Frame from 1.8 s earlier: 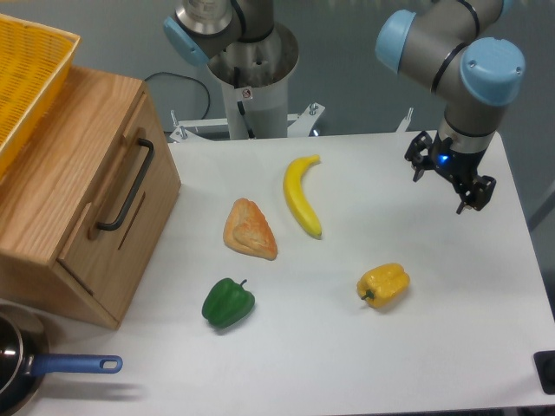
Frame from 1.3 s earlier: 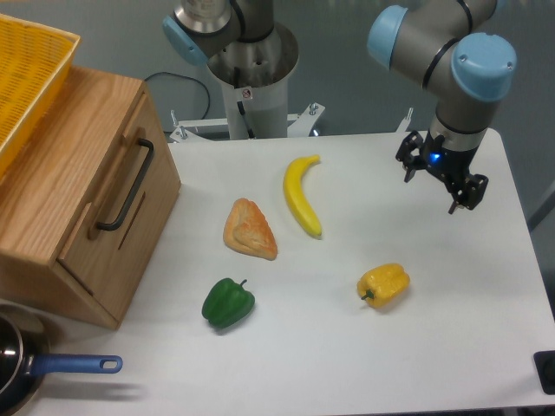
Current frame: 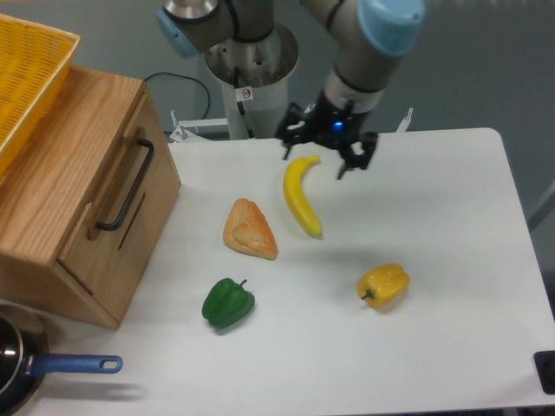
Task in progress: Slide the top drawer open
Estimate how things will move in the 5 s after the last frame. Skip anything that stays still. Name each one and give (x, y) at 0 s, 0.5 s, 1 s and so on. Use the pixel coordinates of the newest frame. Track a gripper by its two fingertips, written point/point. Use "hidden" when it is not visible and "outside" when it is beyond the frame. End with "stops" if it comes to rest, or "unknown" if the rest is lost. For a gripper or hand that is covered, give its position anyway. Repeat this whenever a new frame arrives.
wooden drawer with black handle: (50, 184) (50, 184) (50, 184) (50, 184) (50, 184) (50, 184) (50, 184) (50, 184) (51, 184) (56, 185) (67, 188)
gripper: (335, 174)/(285, 157) (264, 172)/(214, 155) (226, 174)/(174, 157) (208, 184)/(155, 168) (184, 201)/(130, 185) (174, 201)/(121, 184) (172, 204)/(120, 187) (174, 205)/(122, 188) (179, 207)/(127, 191) (185, 209)/(133, 192) (199, 213)/(147, 197)

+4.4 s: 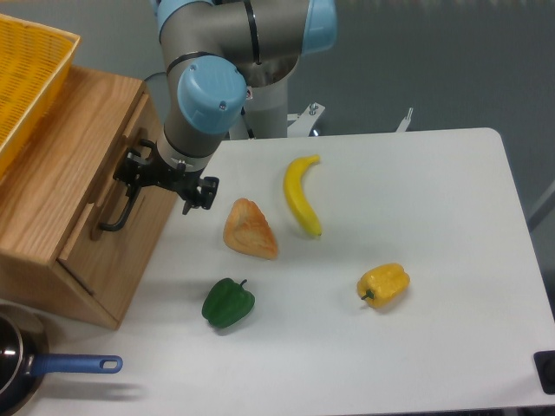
wooden drawer with black handle: (53, 185) (65, 187) (72, 189) (85, 192) (99, 196) (113, 200) (127, 203) (138, 206) (149, 209) (158, 211) (163, 212)
gripper: (183, 209)/(132, 192) (198, 213)/(146, 197) (203, 212)/(151, 197) (218, 213)/(167, 197) (234, 213)/(182, 199) (251, 212)/(200, 198) (265, 211)/(213, 198) (277, 213)/(225, 201) (288, 212)/(236, 200) (299, 211)/(247, 199) (305, 209)/(253, 197)

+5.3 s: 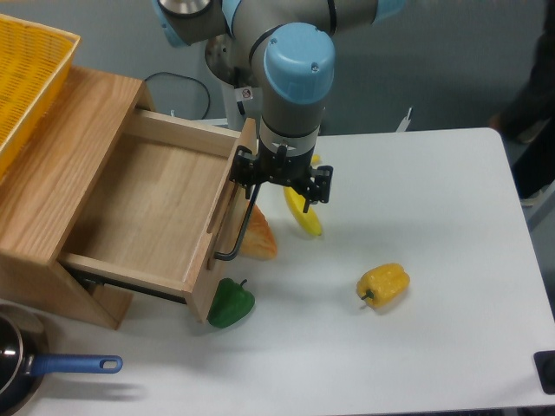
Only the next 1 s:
gripper: (304, 207)/(251, 194) (301, 201)/(248, 189) (334, 184)/(278, 176)

